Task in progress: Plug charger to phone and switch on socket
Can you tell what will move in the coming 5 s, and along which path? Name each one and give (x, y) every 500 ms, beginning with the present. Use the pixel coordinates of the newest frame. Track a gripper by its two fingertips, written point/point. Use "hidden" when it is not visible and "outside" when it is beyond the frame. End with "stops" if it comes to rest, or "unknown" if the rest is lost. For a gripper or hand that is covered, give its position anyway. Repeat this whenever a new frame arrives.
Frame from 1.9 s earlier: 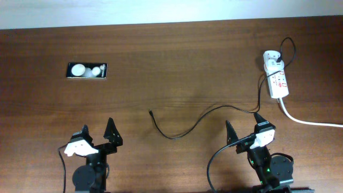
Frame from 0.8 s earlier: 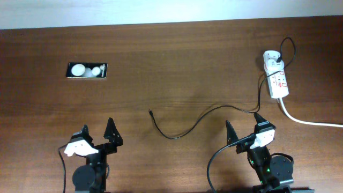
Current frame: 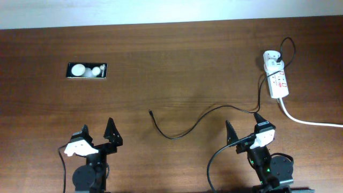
robot's left gripper: (86, 126)/(110, 119) (89, 124)/(115, 120) (75, 103)/(105, 93) (78, 101)/(107, 91) (74, 95)/(100, 77) (76, 87)/(88, 63) (87, 78)/(97, 57) (90, 80)/(98, 60) (92, 80)/(98, 63) (89, 86)/(100, 71) (82, 92)/(98, 78)

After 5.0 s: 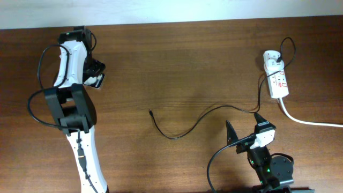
black smartphone: (85, 74) (85, 74) (85, 74) (85, 74) (85, 74) (114, 69) (137, 70) (151, 75) (165, 80) stops
robot's left gripper: (82, 92)/(99, 77) (82, 87)/(95, 70) (82, 87)/(93, 69) (84, 86)/(94, 69) (85, 85)/(94, 71) (105, 74)/(118, 64) (153, 77)/(169, 74) (159, 85)/(181, 85) (159, 81)/(181, 81) (158, 84)/(178, 83) (158, 84)/(176, 84)

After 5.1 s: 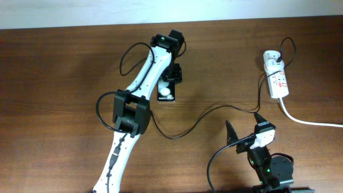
black smartphone: (166, 83) (162, 83) (156, 86) (147, 93) stops
robot's left gripper: (158, 84)/(176, 84) (156, 84)/(172, 84) (152, 83)/(170, 83) (156, 84)/(158, 83) (137, 77)/(162, 76) (131, 92)/(155, 93) (135, 96)/(158, 94) (135, 98)/(157, 95) (135, 96)/(157, 95) (136, 96)/(155, 95) (137, 97)/(154, 96)

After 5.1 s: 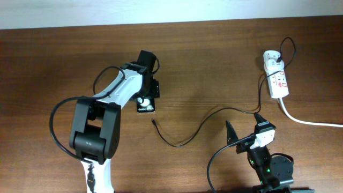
black smartphone: (146, 94) (150, 101) (159, 99) (164, 99) (165, 94) (166, 94) (166, 94) (167, 95) (169, 101) (189, 93) (168, 78)
robot's left gripper: (137, 97)/(154, 96) (144, 101)/(161, 97) (155, 103)/(171, 97) (160, 105)/(175, 96) (162, 100)/(177, 89) (162, 101)/(176, 89) (162, 101)/(176, 89) (163, 101)/(177, 90) (159, 102)/(179, 87) (144, 101)/(166, 95) (154, 95)/(168, 86)
robot's right gripper: (227, 121)/(254, 113) (227, 121)/(254, 113) (217, 128)/(235, 119) (208, 143)/(217, 132) (207, 120)/(221, 119) (172, 109)/(188, 109) (166, 97)/(179, 99) (171, 100)/(176, 102) (173, 103)/(174, 103) (196, 94)/(196, 94) (177, 81)/(177, 81)

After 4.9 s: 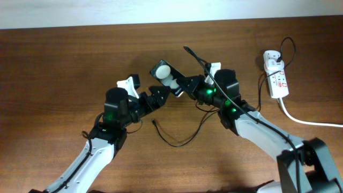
black smartphone: (169, 78) (163, 76) (157, 77) (160, 73) (160, 71) (155, 75) (163, 77) (170, 81) (172, 84) (172, 87) (172, 87)
robot's left gripper: (156, 98)/(170, 90) (160, 82)/(166, 70) (163, 76)/(164, 65) (163, 76)/(164, 68) (163, 74)/(163, 72) (159, 74)/(159, 74) (162, 84)/(162, 84) (170, 83)/(170, 82) (171, 86)/(171, 86) stops
robot's right gripper: (178, 80)/(179, 81) (174, 78)/(174, 78) (168, 79)/(168, 80) (172, 76)/(172, 76) (172, 75)/(172, 75) (175, 73)/(181, 80) (195, 103)/(209, 106) (208, 118)/(231, 121) (211, 120)/(234, 123) stops

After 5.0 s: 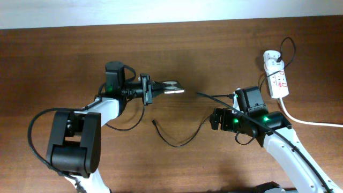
black smartphone: (172, 87) (172, 87) (167, 81) (149, 76) (138, 74) (127, 73) (128, 73) (137, 75) (158, 78) (163, 73) (163, 73)
black charger cable: (228, 108) (228, 108) (228, 108) (228, 108) (228, 108) (228, 108) (230, 107) (234, 106) (237, 107) (235, 106) (235, 105)
robot's left gripper: (171, 87)/(171, 87) (171, 87)/(171, 87) (167, 83)/(167, 82) (149, 78)/(149, 78) (138, 76)/(138, 76) (129, 75)/(129, 75) (125, 75)/(125, 74) (141, 78)/(141, 78) (160, 80)/(160, 79) (164, 74)/(164, 74) (164, 75)/(164, 75)
robot's right gripper: (211, 120)/(234, 123) (211, 120)/(234, 123) (211, 119)/(234, 123) (198, 118)/(219, 121) (158, 134)/(180, 120) (148, 138)/(159, 127) (157, 131)/(157, 131) (172, 114)/(172, 114) (185, 113)/(185, 113) (176, 112)/(176, 112) (179, 106)/(179, 106)

